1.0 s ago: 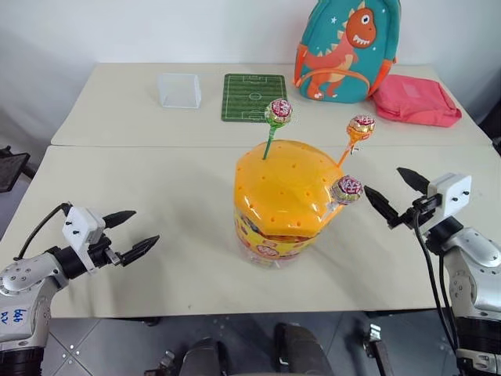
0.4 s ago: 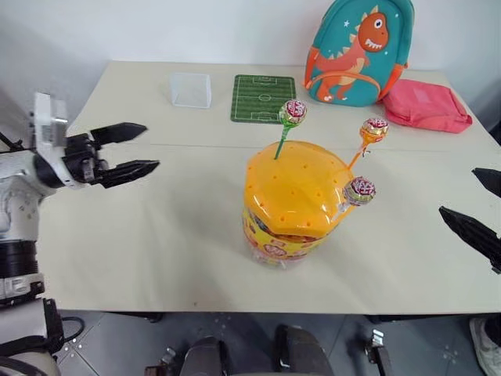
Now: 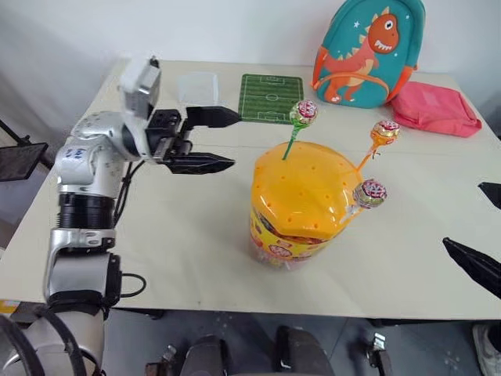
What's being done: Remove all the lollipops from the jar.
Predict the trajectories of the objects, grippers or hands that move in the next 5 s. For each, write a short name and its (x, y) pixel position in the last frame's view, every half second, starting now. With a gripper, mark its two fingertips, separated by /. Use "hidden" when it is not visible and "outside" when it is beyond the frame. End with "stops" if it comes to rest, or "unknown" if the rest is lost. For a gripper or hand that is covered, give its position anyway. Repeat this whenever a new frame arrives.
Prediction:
green lollipop: (300, 125) (297, 124) (303, 85) (174, 125) (123, 189) (119, 210) (115, 223) (115, 223) hidden hidden hidden
orange lollipop: (380, 140) (377, 139) (380, 143) (375, 142) (374, 141) (374, 141) (371, 140) (372, 140) (408, 95) (446, 107) (436, 185)
purple lollipop: (366, 198) (363, 197) (356, 194) (352, 195) (348, 193) (346, 192) stops
left gripper: (242, 117)/(236, 162) (305, 127)/(298, 157) (306, 103)/(305, 111) (178, 135)/(176, 139) (139, 175)/(140, 186) (158, 163)/(162, 189) (183, 160)/(183, 204) (196, 165)/(194, 216) (201, 155)/(198, 208) (206, 166)/(202, 220) (208, 182)/(204, 235)
right gripper: (478, 185)/(443, 240) (460, 195)/(419, 240) (461, 193)/(421, 238) (428, 187)/(402, 239) (397, 182)/(379, 229) (387, 154)/(371, 193) (369, 144)/(357, 181) (353, 149)/(348, 168) (387, 111)/(383, 117) (432, 111)/(424, 120) (435, 166)/(423, 184)

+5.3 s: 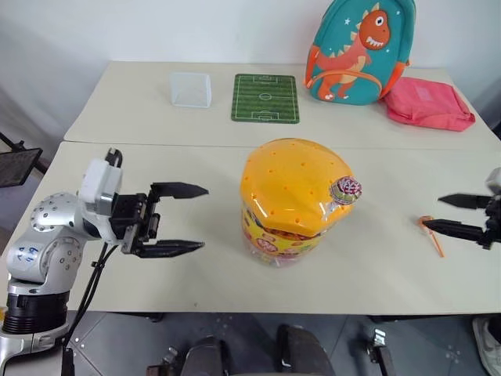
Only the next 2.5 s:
purple lollipop: (343, 194) (342, 195) (344, 196) (355, 197) (399, 216) (444, 236)
left gripper: (209, 192)/(205, 244) (206, 180)/(203, 232) (209, 184)/(204, 237) (212, 188)/(205, 242) (217, 198)/(210, 252) (222, 208)/(214, 263)
right gripper: (438, 199)/(422, 222) (399, 191)/(391, 212) (348, 201)/(345, 213) (330, 208)/(329, 214) (389, 225)/(386, 230) (447, 243)/(443, 245)

